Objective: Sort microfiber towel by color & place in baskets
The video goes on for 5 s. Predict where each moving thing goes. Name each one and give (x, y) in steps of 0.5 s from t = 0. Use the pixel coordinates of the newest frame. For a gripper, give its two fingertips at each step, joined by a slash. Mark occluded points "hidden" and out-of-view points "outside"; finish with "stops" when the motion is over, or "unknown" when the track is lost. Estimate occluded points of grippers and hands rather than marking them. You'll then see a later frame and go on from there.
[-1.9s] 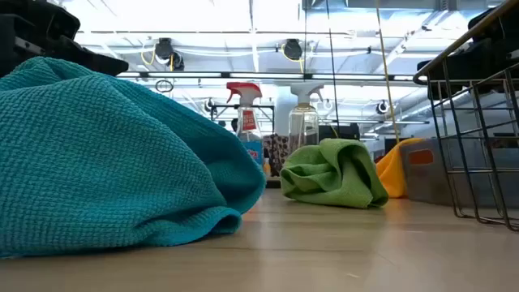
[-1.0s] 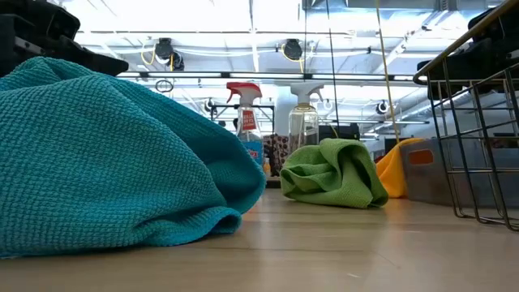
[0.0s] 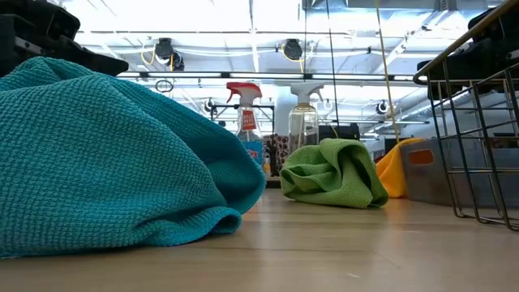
robot's left gripper: (124, 66)/(124, 66) (124, 66)/(124, 66) (124, 66)/(124, 66) (124, 66)/(124, 66) (126, 67)/(125, 66) (126, 67)/(126, 67) (126, 67)/(126, 67) (126, 68)/(126, 67) (127, 68)/(126, 68) (130, 68)/(129, 67) (120, 24)/(120, 23)
robot's right gripper: (418, 67)/(418, 67) (418, 67)/(418, 67) (418, 67)/(418, 67) (416, 67)/(416, 67) (416, 65)/(416, 65) (418, 46)/(418, 46) outside outside outside outside (328, 19)/(328, 19)

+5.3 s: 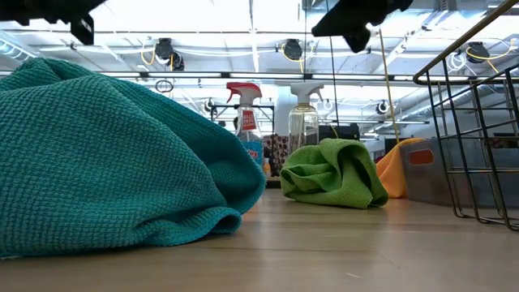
green microfiber towel: (334, 174) (334, 174) (334, 174) (334, 174) (334, 174) (334, 174) (334, 174) (335, 179) (322, 181) (314, 166) (332, 115)
robot's left gripper: outside outside (185, 6)/outside (203, 67)/(200, 61) (200, 76)/(198, 71) (219, 87)/(220, 83) (240, 109)/(241, 106) (242, 105)/(244, 103) stops
robot's right gripper: (310, 32)/(310, 32) (273, 70)/(273, 70) (252, 103)/(252, 103) (248, 119)/(248, 119) (260, 124)/(260, 124) (310, 112)/(310, 113) (311, 129)/(313, 134) (313, 174)/(319, 175) (305, 206)/(307, 205) (298, 177)/(298, 177) (298, 98)/(298, 98)

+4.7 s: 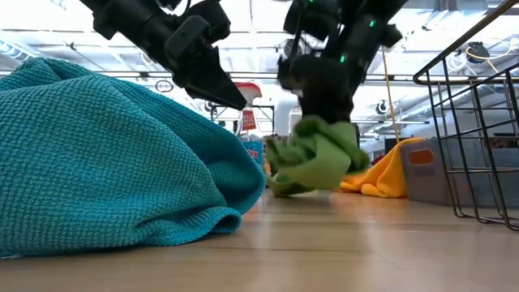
green microfiber towel: (315, 157) (344, 87) (358, 42) (352, 34) (345, 27) (322, 17) (305, 12) (298, 13) (292, 13) (291, 15) (289, 21)
robot's left gripper: (242, 105)/(243, 102) (248, 92)/(249, 87) (269, 36)/(270, 26) (276, 2)/outside outside outside outside outside outside outside outside
robot's right gripper: (294, 148)/(294, 148) (310, 63)/(310, 63) (342, 7)/(342, 7) outside outside outside outside outside outside outside outside

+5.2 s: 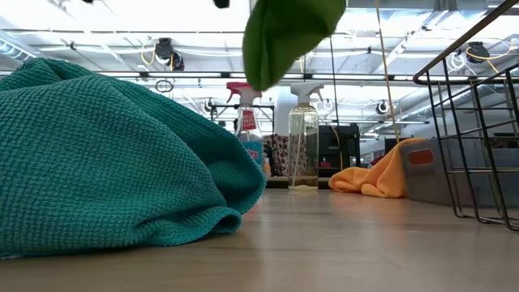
green microfiber towel: (288, 24) (251, 32) (187, 39) (125, 44) (83, 41) (75, 53) (75, 61) (76, 69) (77, 77) (80, 100) (81, 114)
robot's left gripper: outside outside outside outside outside outside (84, 15)/(82, 12) (72, 17)/(71, 15) (86, 58)/(84, 57) (83, 91)/(80, 91) (74, 133)/(71, 134)
robot's right gripper: outside outside outside outside outside outside outside/(338, 0) (330, 4)/(332, 17) outside/(323, 3) outside/(321, 7) outside/(322, 9)

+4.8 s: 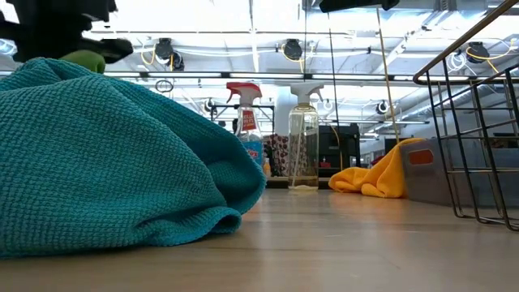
robot's left gripper: (81, 111)/(78, 111) (69, 148)/(66, 148) (63, 149)/(60, 149) (68, 165)/(65, 165) (88, 162)/(75, 165) (98, 147)/(80, 151) (83, 109)/(64, 108) (96, 130)/(95, 130) (94, 172)/(94, 172) (97, 183)/(97, 184) (93, 153)/(92, 153)
robot's right gripper: outside/(322, 9) outside/(322, 9) (315, 6)/(319, 17) (311, 21)/(315, 29) stops

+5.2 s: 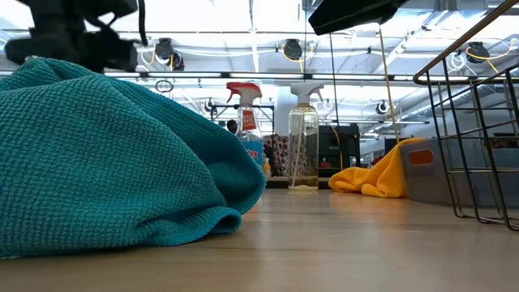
robot's left gripper: (93, 131)/(93, 131) (87, 89)/(86, 89) (99, 93)/(94, 90) (114, 132)/(107, 133) (108, 170)/(106, 171) (114, 131)/(112, 132) (93, 134)/(90, 134) (131, 133)/(125, 135) (124, 172)/(124, 172) (127, 128)/(124, 128) (63, 80)/(55, 74)
robot's right gripper: (311, 25)/(316, 32) (319, 23)/(323, 31) (322, 23)/(325, 31) (322, 24)/(325, 32) (321, 25)/(325, 33) (319, 29)/(323, 36) (318, 31)/(322, 37) (316, 34)/(320, 40) stops

